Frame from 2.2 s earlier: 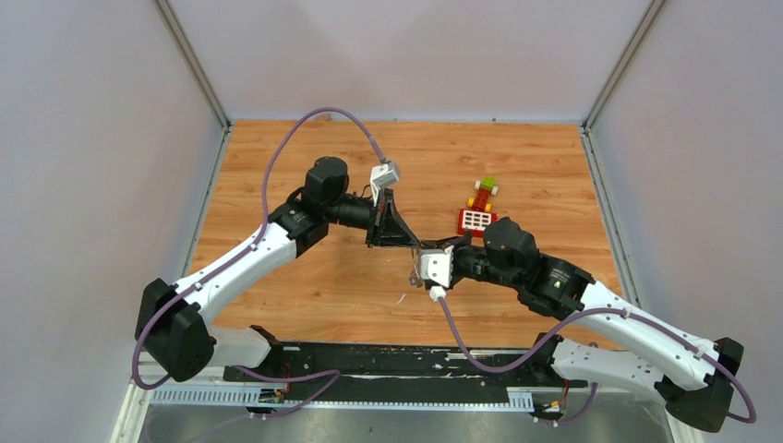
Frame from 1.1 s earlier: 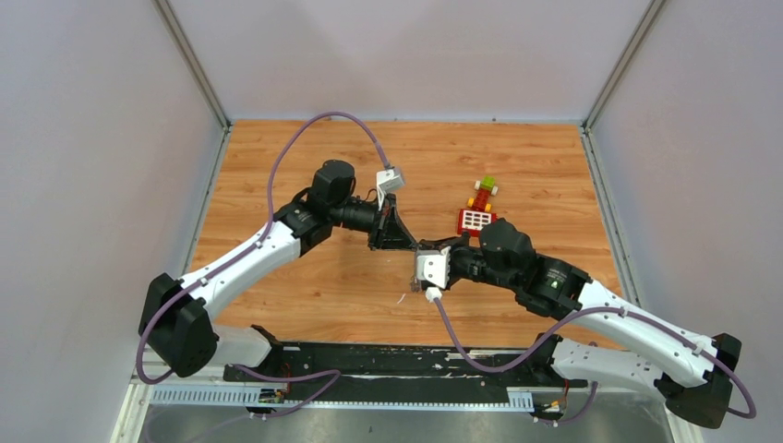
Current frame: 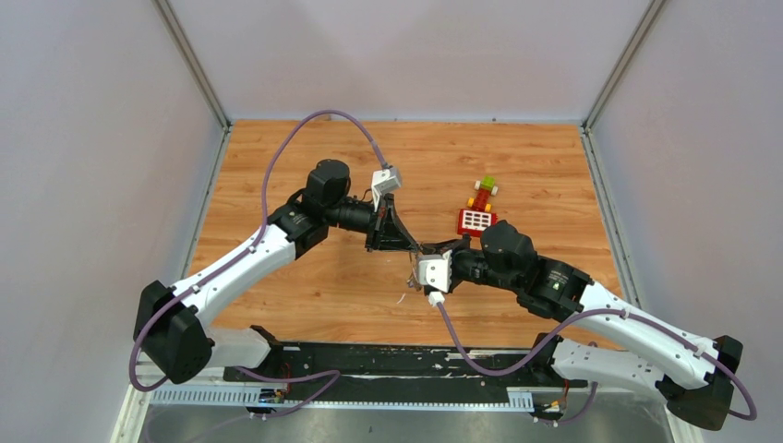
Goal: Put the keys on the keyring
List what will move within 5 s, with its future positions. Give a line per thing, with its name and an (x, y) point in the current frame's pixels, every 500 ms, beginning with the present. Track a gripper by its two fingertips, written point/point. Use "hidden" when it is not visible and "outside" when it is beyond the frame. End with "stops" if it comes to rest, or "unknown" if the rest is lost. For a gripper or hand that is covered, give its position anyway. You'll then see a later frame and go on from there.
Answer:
metal keyring with keys: (414, 270) (414, 268) (414, 269) (415, 270) (414, 269) (414, 271) (411, 279) (400, 285) (394, 285) (390, 293) (394, 302)
robot's left gripper: (418, 248)/(418, 248) (419, 247)/(419, 247) (419, 247)/(419, 247) (419, 247)/(419, 247) (420, 249)/(420, 249) (421, 251)/(421, 251) (414, 260)/(414, 260) (402, 273)/(402, 273) (394, 277)/(394, 277) (388, 285)/(388, 285) (389, 293)/(389, 293)
robot's right gripper: (421, 249)/(421, 247) (421, 250)/(421, 249) (421, 250)/(421, 249) (421, 251)/(421, 249) (421, 250)/(421, 249) (422, 251)/(422, 249) (435, 245)/(435, 243) (440, 280)/(440, 279) (438, 286)/(438, 284) (436, 284)/(436, 283) (420, 267)/(420, 265)

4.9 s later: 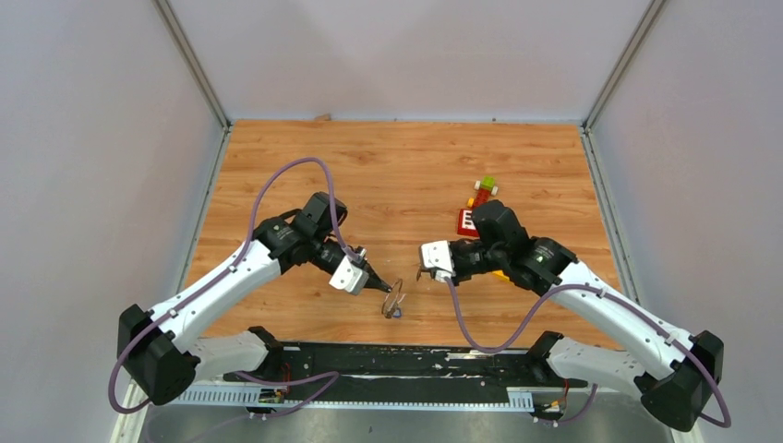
metal keyring with keys: (394, 300) (392, 313) (396, 298) (398, 294) (398, 294) (395, 291) (396, 285) (398, 281) (406, 278) (412, 276) (415, 272)
black-headed key: (418, 274) (402, 273) (396, 281) (396, 280) (399, 277) (405, 264) (408, 266) (407, 268) (412, 258) (418, 255) (421, 251)
blue-tagged key: (396, 313) (394, 328) (393, 309) (402, 306) (403, 312) (399, 303) (398, 296) (398, 291) (404, 289) (410, 289) (412, 288)
robot's left gripper: (390, 291)/(390, 291) (387, 306)/(387, 306) (394, 290)/(394, 290) (397, 281)/(397, 281) (399, 276)/(399, 276) (396, 277)/(396, 277) (395, 268)/(395, 268) (401, 263)/(401, 263) (409, 256)/(409, 256) (415, 254)/(415, 254) (417, 248)/(417, 248)
robot's right gripper: (423, 269)/(423, 268) (404, 266)/(403, 264) (393, 277)/(393, 276) (392, 279)/(392, 278) (393, 276)/(393, 275) (401, 266)/(401, 265) (418, 257)/(418, 255) (407, 267)/(407, 266) (414, 255)/(414, 254) (420, 255)/(420, 254) (421, 255)/(421, 253)

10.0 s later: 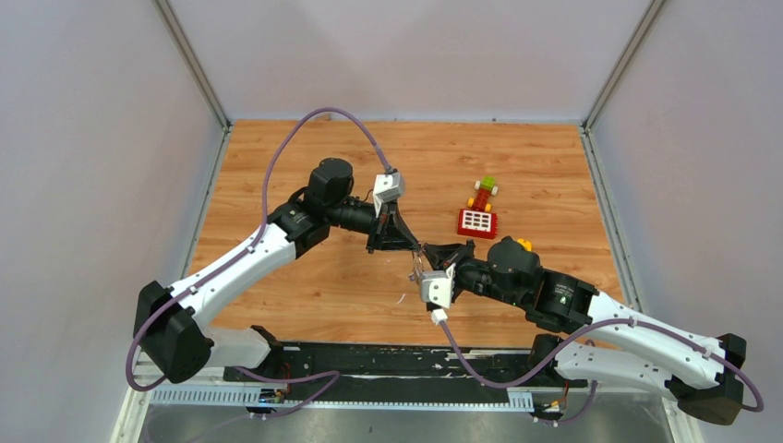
metal keyring with keys: (417, 268) (417, 270) (417, 270) (417, 269) (417, 271) (415, 269) (419, 263) (424, 256) (429, 252) (431, 253) (436, 251)
black-headed key: (423, 247) (423, 247) (423, 246) (421, 243) (423, 248) (421, 247) (426, 246) (430, 244) (435, 243) (438, 241) (445, 242)
robot's left gripper: (421, 248)/(421, 248) (421, 249)/(421, 249) (421, 250)/(421, 250) (421, 252)/(421, 252) (420, 254)/(420, 254) (418, 252)/(418, 252) (416, 240)/(413, 259) (427, 231)/(417, 260) (431, 235)/(422, 266) (438, 243)/(435, 251) (423, 255)/(423, 255)
robot's right gripper: (424, 250)/(424, 248) (425, 249)/(425, 247) (425, 248)/(425, 246) (425, 245)/(425, 244) (425, 246)/(425, 245) (425, 245)/(425, 244) (432, 239)/(432, 238) (433, 241)/(433, 240) (434, 242)/(435, 240) (437, 241)/(437, 239) (445, 240)/(445, 239)

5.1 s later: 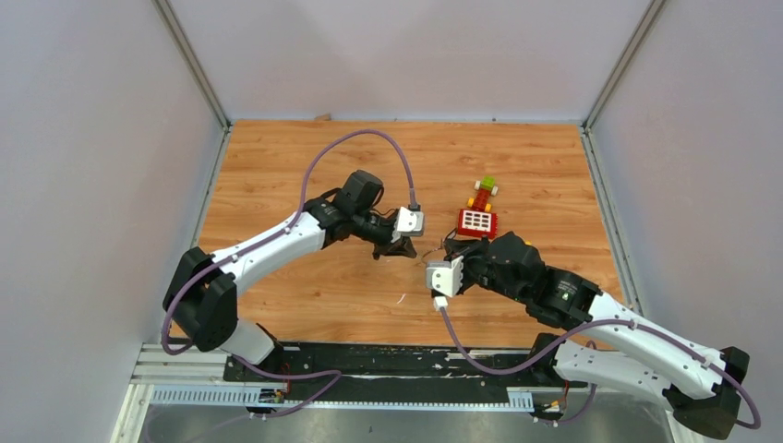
metal keyring with keys: (437, 251) (437, 252) (440, 250) (431, 254) (414, 261) (402, 265) (399, 261) (396, 258) (391, 249) (387, 245) (385, 244)
black-headed key: (447, 242) (446, 242) (448, 239) (448, 239) hidden hidden hidden hidden (418, 244) (414, 239) (414, 236)
blue-tagged key: hidden hidden hidden hidden hidden hidden hidden (418, 278) (411, 276) (405, 272) (404, 269)
robot's left gripper: (416, 256)/(416, 256) (416, 240)/(413, 269) (427, 244)/(430, 269) (419, 247)/(419, 247) (390, 264)/(390, 264) (399, 255)/(399, 255) (400, 245)/(400, 245) (393, 244)/(393, 244) (386, 236)/(386, 236) (376, 227)/(378, 230) (353, 216)/(369, 236)
robot's right gripper: (446, 243)/(446, 242) (445, 244)/(445, 243) (447, 239)/(447, 238) (449, 239)/(449, 237) (431, 259)/(431, 258) (436, 261)/(435, 260) (436, 241)/(435, 239) (444, 233)/(446, 218) (458, 230)/(465, 210) (466, 235)/(476, 210) (472, 243)/(492, 209)

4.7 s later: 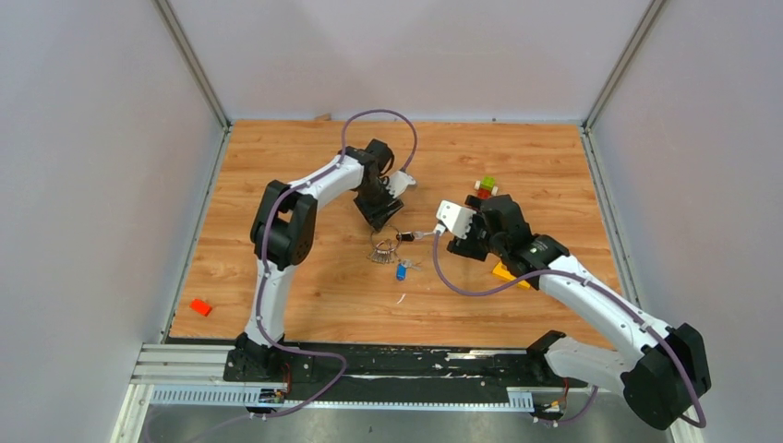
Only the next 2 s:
robot's left gripper: (368, 218)/(378, 231) (330, 196)/(352, 215) (289, 174)/(320, 188) (276, 172)/(311, 184) (279, 175)/(313, 188)
robot's right gripper: (469, 239)/(481, 211) (478, 231)/(505, 200) (482, 212)/(518, 192) (488, 202)/(528, 185) (488, 205)/(528, 189)

